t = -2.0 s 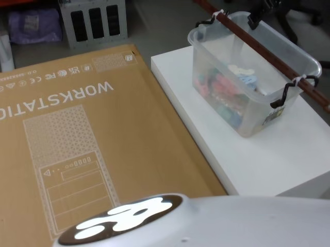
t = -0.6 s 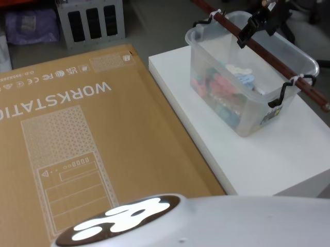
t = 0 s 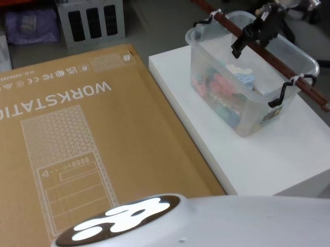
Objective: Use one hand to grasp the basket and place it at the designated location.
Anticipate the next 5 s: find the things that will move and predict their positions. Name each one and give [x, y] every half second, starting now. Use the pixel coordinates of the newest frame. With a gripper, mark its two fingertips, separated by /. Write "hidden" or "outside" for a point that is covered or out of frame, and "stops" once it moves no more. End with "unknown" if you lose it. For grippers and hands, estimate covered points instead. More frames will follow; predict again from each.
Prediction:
clear plastic basket with wooden rod handle: [250, 73] [250, 73] [250, 73] [250, 73] [248, 72] [250, 65] [252, 58] [255, 49] [260, 37] [262, 27] [259, 22]
black two-finger gripper: [235, 57]/[263, 45] [234, 65]/[262, 53] [235, 64]/[261, 53] [241, 62]/[256, 56] [244, 59]/[254, 54] [247, 50]/[256, 46] [249, 42]/[258, 38] [253, 30]/[263, 26] [258, 17]/[268, 13] [262, 6]/[273, 2] outside

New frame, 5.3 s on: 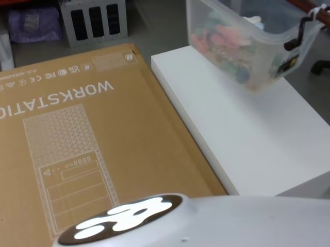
clear plastic basket with wooden rod handle: [256, 19] [231, 13] [198, 16] [157, 27] [125, 37] [98, 49] [88, 67] [92, 80] [99, 95] [103, 108] [102, 113]
black two-finger gripper: outside outside [192, 2]/[198, 0] [156, 12]/[161, 4] [125, 25]/[128, 15] [99, 38]/[100, 28] [87, 56]/[88, 45] [92, 69]/[91, 59] [100, 83]/[99, 73] [104, 96]/[103, 86] [101, 100]/[101, 91]

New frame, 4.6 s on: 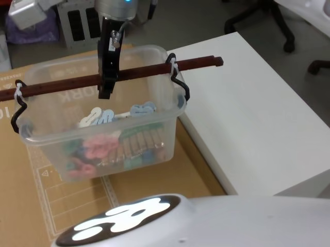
clear plastic basket with wooden rod handle: [104, 110] [101, 113] [99, 109] [97, 105] [101, 116] [103, 125] [105, 132] [106, 135] stops
black two-finger gripper: [104, 98]/[104, 89] [101, 101]/[100, 92] [100, 97]/[99, 88] [98, 93]/[98, 84] [101, 104]/[101, 95] [104, 113]/[104, 105] [108, 122]/[108, 113] [109, 127]/[109, 118] [109, 131]/[109, 118] [110, 135]/[109, 113] [110, 137]/[109, 109]

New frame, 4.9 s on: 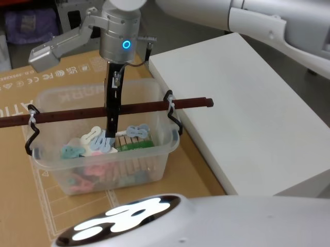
black two-finger gripper: [110, 137]/[109, 110] [110, 136]/[108, 108] [112, 131]/[107, 104] [113, 122]/[107, 96] [112, 104]/[107, 76] [112, 95]/[108, 66] [112, 92]/[108, 62] [111, 98]/[107, 70] [111, 108]/[106, 80] [113, 115]/[106, 87] [115, 127]/[109, 100]

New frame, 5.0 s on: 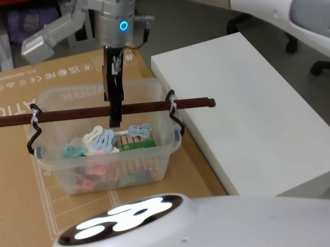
clear plastic basket with wooden rod handle: [106, 135] [106, 135] [106, 135] [106, 135] [107, 136] [107, 136] [107, 136] [107, 136] [107, 136] [106, 130] [106, 122]
black two-finger gripper: [115, 127]/[109, 100] [114, 131]/[108, 105] [114, 138]/[108, 112] [113, 142]/[107, 117] [111, 140]/[108, 120] [111, 138]/[108, 120] [111, 137]/[108, 121] [110, 133]/[109, 123] [110, 132]/[109, 123] [111, 123]/[110, 114] [111, 112]/[110, 103]

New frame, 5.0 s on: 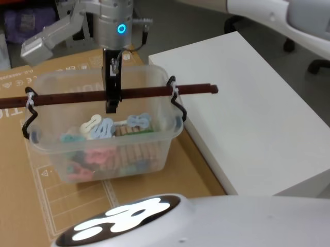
clear plastic basket with wooden rod handle: [106, 122] [107, 106] [110, 91] [116, 79] [122, 64] [140, 54] [160, 46] [189, 44] [211, 46] [233, 48] [254, 50]
black two-finger gripper: [111, 112]/[110, 103] [112, 96]/[113, 87] [115, 82]/[116, 73] [120, 68]/[121, 58] [126, 50]/[128, 41] [145, 38]/[149, 29] [165, 27]/[171, 19] [192, 25]/[199, 18] [214, 25]/[222, 19] [235, 29]/[244, 24] [257, 34]/[266, 29]

